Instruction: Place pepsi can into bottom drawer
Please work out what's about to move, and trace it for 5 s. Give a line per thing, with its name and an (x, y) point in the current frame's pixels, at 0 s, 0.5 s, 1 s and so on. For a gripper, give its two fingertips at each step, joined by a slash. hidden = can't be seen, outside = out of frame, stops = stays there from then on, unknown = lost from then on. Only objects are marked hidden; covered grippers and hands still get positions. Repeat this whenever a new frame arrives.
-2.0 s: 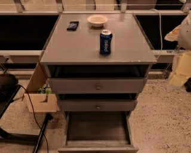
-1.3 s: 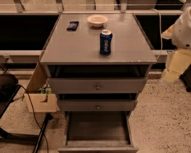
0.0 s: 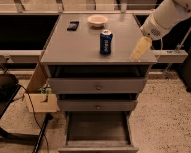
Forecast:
blue pepsi can: (106, 42) (106, 42) (106, 42) (106, 42) (106, 42) (106, 42) (106, 42) (106, 42) (106, 42) (104, 43) (102, 44)
robot gripper with yellow fingers: (133, 59)/(141, 29) (131, 56)/(140, 29) (128, 53)/(139, 28) (125, 53)/(137, 30) (119, 51)/(131, 29) (115, 50)/(127, 29) (110, 50)/(122, 29) (105, 50)/(116, 30) (101, 51)/(111, 30) (100, 49)/(107, 34) (98, 48)/(103, 37)

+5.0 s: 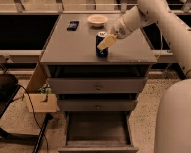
blue pepsi can: (102, 44) (102, 44) (105, 44) (110, 44) (116, 44) (111, 54) (101, 74) (101, 78) (98, 90) (96, 99) (94, 102)
robot gripper with yellow fingers: (98, 48)/(103, 37) (99, 47)/(103, 37) (101, 47)/(106, 37) (106, 47)/(111, 37) (111, 47)/(118, 36) (106, 57)/(113, 45) (95, 78)/(103, 65) (95, 82)/(102, 69) (93, 94)/(100, 81) (91, 103)/(98, 90) (89, 107)/(95, 94)

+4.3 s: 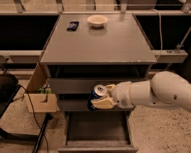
blue pepsi can: (96, 98) (95, 101) (93, 105) (93, 108) (96, 112) (98, 116) (99, 118) (100, 124) (102, 130) (102, 132) (102, 132)
robot gripper with yellow fingers: (92, 102)/(98, 89) (90, 106)/(96, 93) (88, 110)/(94, 96) (88, 114)/(93, 100) (91, 117)/(95, 104) (94, 120)/(98, 108) (95, 123)/(99, 111) (97, 128)/(100, 117) (99, 134)/(101, 123) (99, 136)/(101, 125) (100, 136)/(101, 126)

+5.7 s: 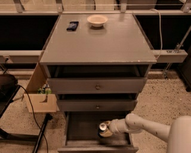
robot gripper with yellow fingers: (100, 134)/(101, 124) (101, 133)/(102, 123) (102, 133)/(104, 123) (103, 133)/(104, 124) (103, 134)/(104, 125) (103, 134)/(104, 125) (102, 135)/(104, 125) (102, 135)/(104, 125) (102, 135)/(104, 125) (104, 139)/(105, 122) (105, 142)/(107, 119)

